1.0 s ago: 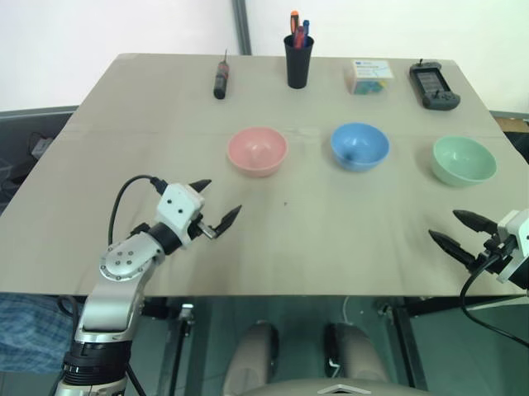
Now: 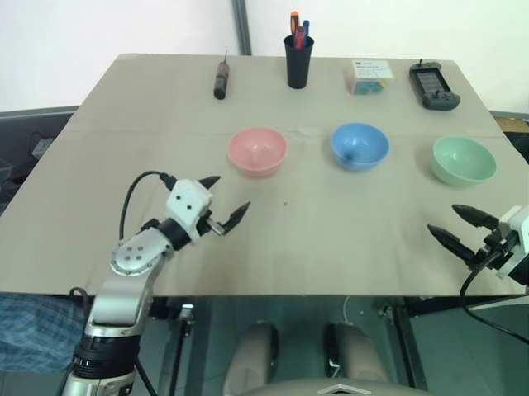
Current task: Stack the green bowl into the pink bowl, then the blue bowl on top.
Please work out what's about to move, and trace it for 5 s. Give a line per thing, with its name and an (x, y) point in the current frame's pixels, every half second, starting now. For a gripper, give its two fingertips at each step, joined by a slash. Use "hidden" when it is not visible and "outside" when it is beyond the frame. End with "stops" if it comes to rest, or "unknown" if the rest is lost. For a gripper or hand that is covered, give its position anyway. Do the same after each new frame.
pink bowl: (258, 152) (258, 152) (258, 152) (260, 145) (291, 158) (317, 186) (323, 192) stops
green bowl: (464, 161) (464, 161) (464, 161) (464, 161) (464, 161) (464, 161) (462, 160) (456, 158) (456, 158) (456, 158) (450, 145)
left gripper: (221, 177)/(250, 202) (237, 164)/(264, 187) (255, 154)/(281, 173) (269, 164)/(276, 173) (298, 180)/(303, 189) (325, 204)/(321, 226) (320, 181)/(318, 219) (257, 136)/(283, 167) (226, 148)/(250, 184) (229, 158)/(247, 198) (226, 158)/(243, 198)
right gripper: (451, 205)/(427, 224) (435, 190)/(411, 212) (420, 177)/(397, 202) (428, 177)/(403, 202) (429, 177)/(403, 202) (430, 175)/(403, 201) (428, 170)/(401, 194) (422, 158)/(398, 181) (437, 153)/(418, 172) (438, 158)/(428, 172) (433, 157)/(424, 166)

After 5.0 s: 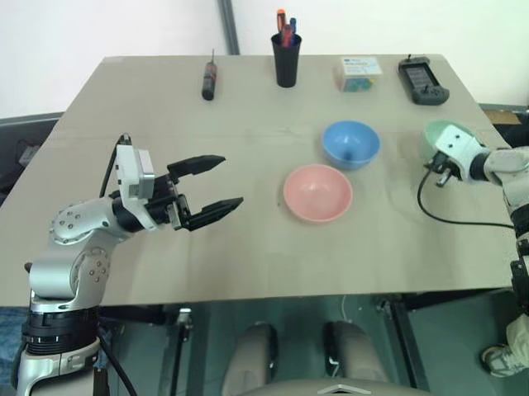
green bowl: (450, 145) (337, 139) (323, 182) (321, 191) stops
blue bowl: (353, 145) hidden (353, 145) (353, 145) (353, 145) (353, 145) (353, 145) (352, 139) (349, 125) (331, 140) (322, 182)
left gripper: (226, 158)/(243, 198) (218, 160)/(236, 196) (222, 162)/(239, 198) (225, 162)/(242, 198) (215, 142)/(239, 174) (203, 134)/(231, 164) (200, 133)/(228, 163) (202, 133)/(230, 164) (207, 136)/(232, 168) (218, 148)/(237, 181) (223, 153)/(239, 187)
right gripper: (433, 157)/(424, 166) (343, 159)/(326, 177) (317, 178)/(313, 209) (359, 161)/(355, 193) (371, 145)/(369, 175) (355, 143)/(356, 173) (349, 146)/(350, 171) (348, 153)/(348, 163) (347, 149)/(345, 159) (334, 162)/(335, 180) (340, 168)/(350, 213)

